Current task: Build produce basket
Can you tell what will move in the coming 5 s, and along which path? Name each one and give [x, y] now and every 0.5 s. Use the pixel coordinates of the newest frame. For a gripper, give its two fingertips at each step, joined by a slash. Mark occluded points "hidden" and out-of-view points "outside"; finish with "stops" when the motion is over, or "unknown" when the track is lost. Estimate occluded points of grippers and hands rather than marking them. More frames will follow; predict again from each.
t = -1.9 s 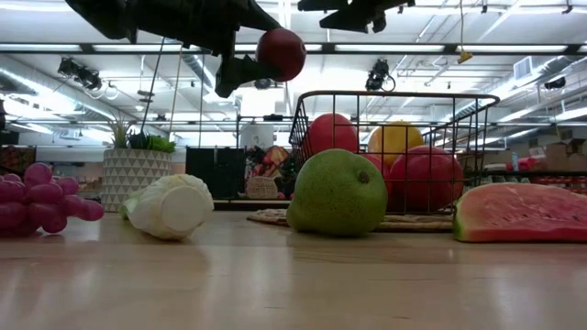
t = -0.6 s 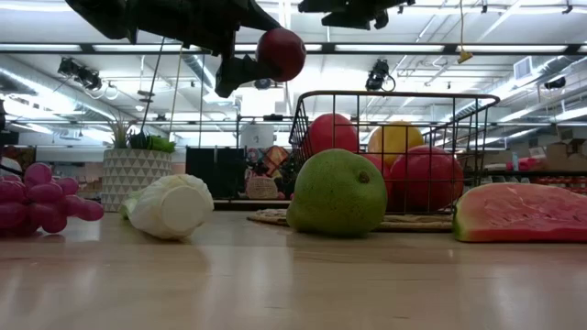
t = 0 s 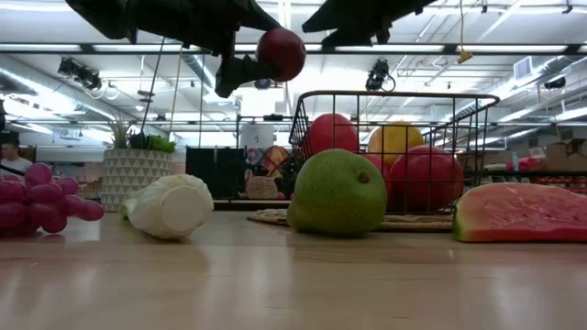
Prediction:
dark red pomegranate: [281, 55] [281, 56] [281, 60] [282, 62] [285, 54] [288, 33] hidden hidden [245, 6] [237, 33] [247, 22]
robot's left gripper: [284, 30]/[284, 72] [284, 30]/[284, 72] [281, 38]/[286, 70] [275, 56]/[293, 51] [275, 73]/[294, 31] [284, 66]/[296, 12] [274, 12]/outside outside [260, 9]/outside [255, 14]/[212, 30] outside/[228, 38]
robot's right gripper: [306, 29]/[324, 43] [313, 36]/[332, 44] [333, 35]/[350, 37] [368, 38]/[384, 41] [369, 40]/[388, 44] [373, 46]/[390, 47] [380, 44]/[398, 45] stops

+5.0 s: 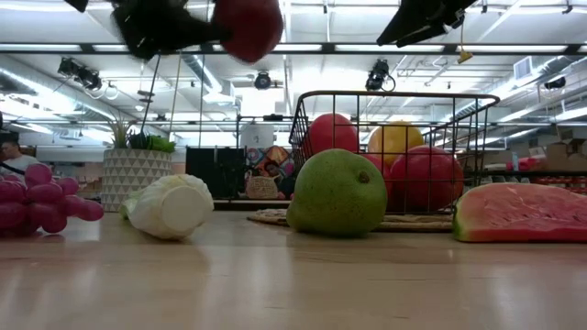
dark red pomegranate: [247, 22] [303, 43] [348, 65] [371, 76] [380, 78] [384, 99] [388, 119] [393, 122] stops
robot's left gripper: outside/[228, 38] [297, 30]/[296, 40] [356, 53]/[363, 62] [370, 69]/[373, 81] [382, 60]/[386, 56] [387, 54]/[384, 53] [385, 57]/[377, 61] [350, 50]/[339, 55] [294, 38]/[269, 42] [270, 72]/[247, 62] [284, 125]/[255, 125]
robot's right gripper: [380, 43]/[398, 45] [376, 38]/[391, 46] [368, 13]/[380, 30] [374, 26]/[383, 43] [374, 26]/[383, 53] [353, 44]/[370, 66] [359, 68]/[375, 87] [399, 43]/[411, 62] [411, 27]/[414, 44] [391, 23]/[399, 39] outside/[410, 26]

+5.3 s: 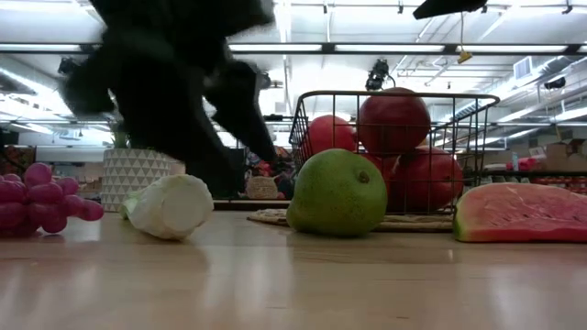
green pear: [338, 193] [338, 193] [344, 193] [350, 194] [355, 190] [357, 177] [358, 164] [354, 108] [332, 7] [335, 38] [328, 46]
robot's left gripper: [275, 156]/[240, 180] [294, 194]/[267, 217] [312, 189]/[296, 203] [314, 189]/[289, 180] [317, 184]/[302, 177] [320, 224]/[312, 235] [319, 225]/[315, 231] [319, 148]/[312, 138] [318, 26]/outside [318, 72]/[321, 65] [314, 52]/[317, 61]
robot's right gripper: outside/[416, 17] outside/[424, 5] outside outside outside outside outside outside outside [418, 31]/[429, 31] [383, 65]/[398, 58]

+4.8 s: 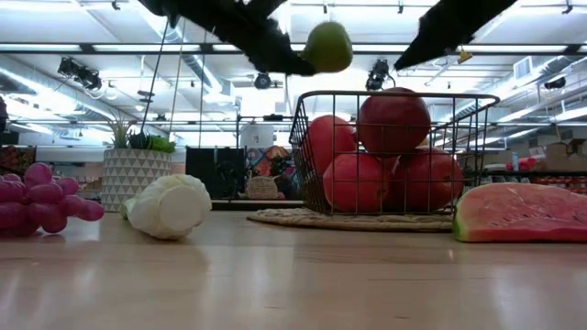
green pear: [327, 49] [330, 41] [329, 56] [330, 55] [332, 27] [331, 0] hidden hidden [395, 92] [392, 115] hidden
robot's left gripper: [310, 70]/[314, 75] [316, 46]/[313, 63] [328, 37]/[318, 60] [337, 18]/[329, 44] [338, 6]/[331, 38] [333, 11]/[326, 26] [335, 5]/outside outside [350, 85]/[350, 68] [343, 104]/[348, 88] [346, 93]/[343, 79]
robot's right gripper: [397, 66]/[411, 58] [378, 73]/[393, 70] [382, 81]/[400, 75] [381, 80]/[400, 74] [381, 79]/[400, 74] [381, 81]/[398, 77] [391, 54]/[405, 60] [401, 47]/[414, 56] [406, 51]/[418, 60] [410, 71]/[420, 80] [428, 35]/[420, 66]

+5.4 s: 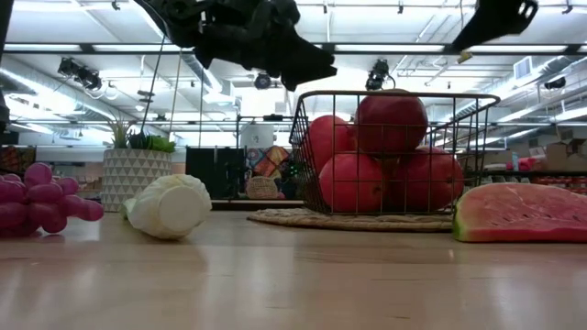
red apple: hidden hidden hidden hidden hidden hidden [530, 53] [446, 28] [422, 42] [411, 62] [400, 82]
robot's left gripper: [337, 71]/[334, 60] [332, 82]/[329, 70] [300, 64]/[296, 51] [285, 70]/[279, 55] [276, 52]/[263, 32] [267, 56]/[253, 35] [272, 69]/[262, 54] [282, 55]/[278, 42] [287, 24]/[283, 18] [286, 33]/[283, 21] [286, 35]/[282, 22]
robot's right gripper: [466, 3]/[454, 52] [552, 18]/[535, 70] outside outside outside outside [552, 50]/[538, 80] [455, 27]/[439, 36] [435, 77]/[403, 59] [423, 97]/[386, 74] [425, 100]/[378, 78]

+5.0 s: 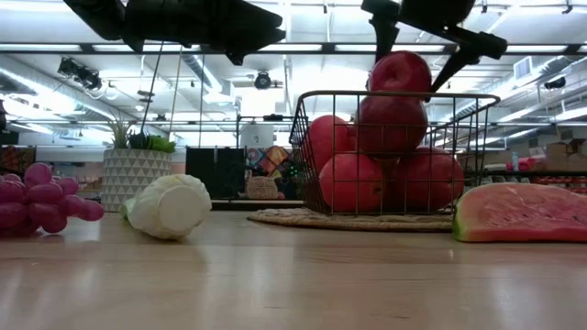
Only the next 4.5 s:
red apple: [400, 82] [398, 78] [383, 73] [357, 63] [342, 74] [332, 102] [333, 129] [338, 140] stops
robot's right gripper: [425, 100]/[378, 78] [418, 89]/[372, 71] [411, 88]/[366, 66] [355, 79]/[355, 58] [344, 83]/[356, 87] [322, 89]/[336, 101] [317, 135]/[328, 138] [319, 149]/[327, 153] [336, 138]/[337, 147] [356, 96]/[363, 109]

